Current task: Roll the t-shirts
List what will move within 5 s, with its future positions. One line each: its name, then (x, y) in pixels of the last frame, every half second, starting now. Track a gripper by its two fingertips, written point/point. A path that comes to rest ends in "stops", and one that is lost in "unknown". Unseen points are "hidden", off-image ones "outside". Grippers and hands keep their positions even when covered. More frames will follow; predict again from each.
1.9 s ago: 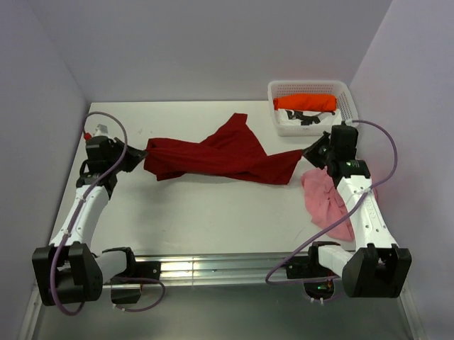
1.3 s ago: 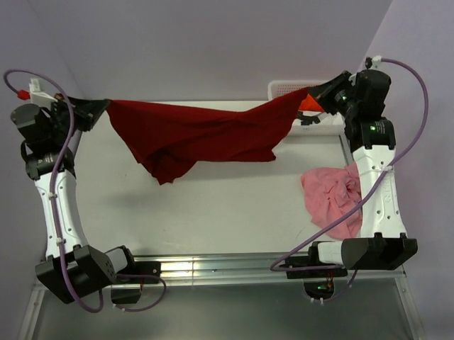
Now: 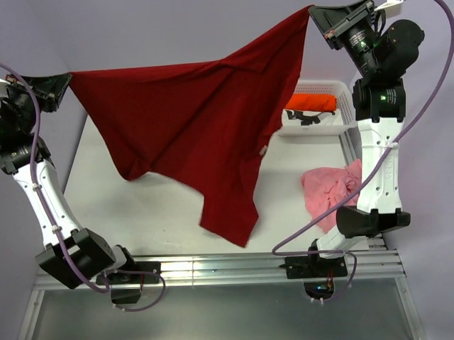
dark red t-shirt: (206, 123) (212, 98) (211, 108) (213, 121) (219, 155) (216, 183) (195, 198) (194, 176) (188, 171) stops
robot's left gripper: (69, 74)/(69, 74) (68, 74)/(68, 74) (78, 71)/(78, 71) (67, 68)/(67, 68) (69, 88)/(69, 88) (87, 121)/(87, 121) (112, 147)/(112, 147) (110, 121)/(110, 116) (109, 123)/(116, 104) (103, 140)/(111, 122) (109, 141)/(120, 123)
robot's right gripper: (311, 7)/(311, 7) (331, 18)/(331, 18) outside (340, 26)/(340, 26) (373, 61)/(373, 61) (294, 70)/(294, 70) (254, 117)/(254, 117) (238, 64)/(243, 73) (243, 90)/(252, 99) (255, 138)/(263, 143) (260, 161)/(267, 165)

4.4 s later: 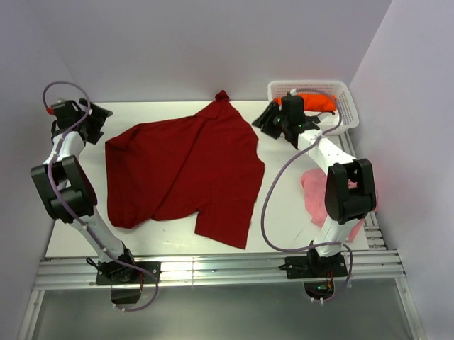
robot's left gripper: (103, 132)/(111, 113) (111, 141)/(122, 123) (107, 143)/(119, 125) (115, 148)/(127, 131) (124, 153)/(134, 140) (128, 146)/(133, 140) (123, 129)/(123, 129) (118, 130)/(118, 130) (118, 126)/(118, 126) (109, 127)/(117, 114) (117, 145)/(126, 130)
robot's right gripper: (253, 124)/(261, 130) (260, 160)/(268, 165) (261, 167)/(267, 170) (265, 170)/(265, 170) (271, 176)/(271, 176) (271, 175)/(271, 175) (271, 178)/(271, 178) (272, 178)/(272, 178) (277, 178)/(277, 178) (277, 177)/(277, 177) (270, 174)/(279, 180)

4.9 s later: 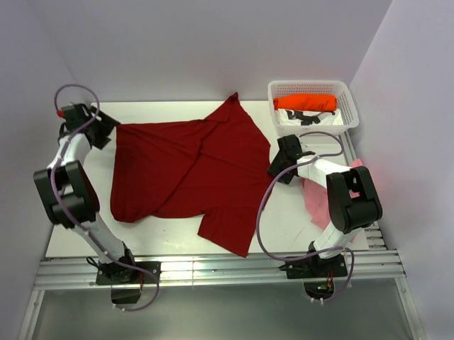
robot's left gripper: (111, 138)/(120, 124) (124, 173)/(134, 158) (123, 187)/(134, 170) (126, 204)/(136, 189) (129, 200)/(129, 200) (126, 200)/(126, 200) (111, 194)/(111, 194) (108, 187)/(108, 187) (109, 182)/(109, 182) (110, 179)/(110, 179) (111, 178)/(111, 178)
robot's right gripper: (270, 174)/(279, 180) (266, 174)/(278, 182) (265, 200)/(272, 203) (265, 203)/(266, 204) (264, 202)/(264, 202) (263, 201)/(263, 201) (264, 201)/(264, 201) (267, 203)/(267, 203) (271, 204)/(273, 205) (265, 205)/(273, 208) (263, 209)/(263, 209)

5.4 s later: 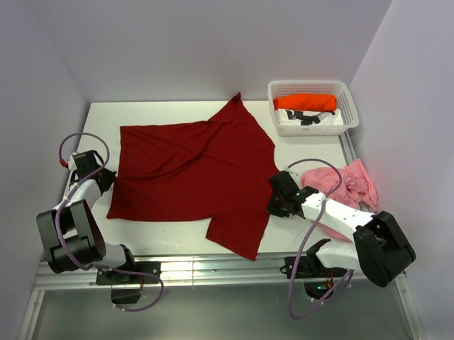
robot's left gripper: (113, 178)/(113, 178) (115, 184)/(116, 184) (111, 176)/(118, 164) (121, 136)/(126, 128) (126, 131)/(129, 128) (130, 121)/(130, 121) (124, 113)/(124, 113) (122, 117)/(123, 113) (125, 122)/(128, 117) (126, 124)/(128, 118) (130, 130)/(133, 124)
robot's right gripper: (269, 212)/(269, 212) (276, 212)/(276, 212) (276, 214)/(276, 214) (275, 214)/(275, 214) (275, 213)/(275, 213) (274, 213)/(274, 213) (274, 212)/(274, 212) (269, 206)/(280, 210) (230, 193)/(239, 193) (191, 202)/(200, 198) (191, 213)/(200, 208)

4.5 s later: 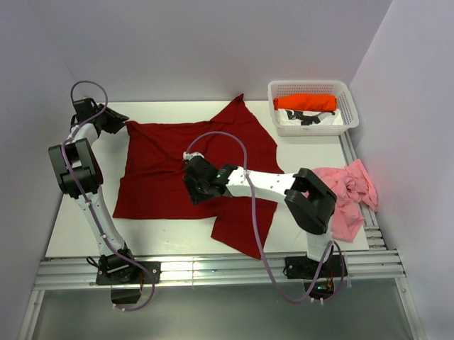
robot's left gripper: (126, 123)/(128, 118) (130, 129)/(133, 123) (112, 139)/(122, 120) (104, 166)/(112, 145) (113, 179)/(120, 158) (114, 185)/(122, 163) (115, 188)/(122, 167) (116, 203)/(123, 181) (117, 211)/(122, 191) (120, 217)/(123, 201) (121, 216)/(124, 205)
robot's right gripper: (192, 201)/(201, 197) (191, 213)/(199, 208) (213, 201)/(226, 198) (255, 224)/(269, 226) (258, 250)/(271, 252) (253, 255)/(258, 256) (255, 237)/(255, 237) (252, 222)/(252, 222) (249, 216)/(249, 216) (250, 214)/(250, 214) (250, 213)/(250, 213)

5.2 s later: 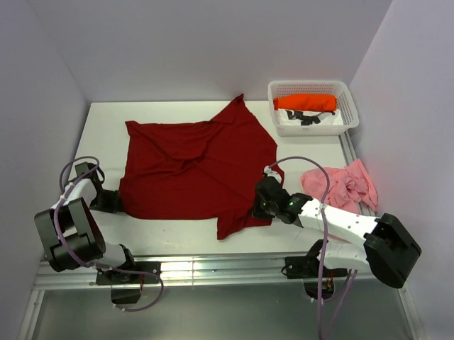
dark red t-shirt: (203, 170) (203, 169) (204, 149) (200, 137) (196, 126) (184, 145) (186, 117) (184, 146) (183, 178) (183, 202) (186, 208)
robot's left gripper: (124, 211)/(124, 211) (121, 206)/(121, 206) (108, 171)/(108, 171) (88, 120)/(88, 120) (40, 85)/(40, 85) (32, 80)/(32, 80) (31, 72)/(31, 72) outside (3, 87)/(3, 87) (87, 151)/(87, 151) (99, 142)/(99, 142)
robot's right gripper: (250, 212)/(250, 212) (255, 203)/(255, 203) (256, 142)/(256, 142) (279, 78)/(279, 78) (329, 52)/(329, 52) (317, 32)/(317, 32) (287, 11)/(287, 11) (391, 29)/(391, 29) (380, 28)/(380, 28) (254, 111)/(254, 111) (241, 106)/(241, 106)

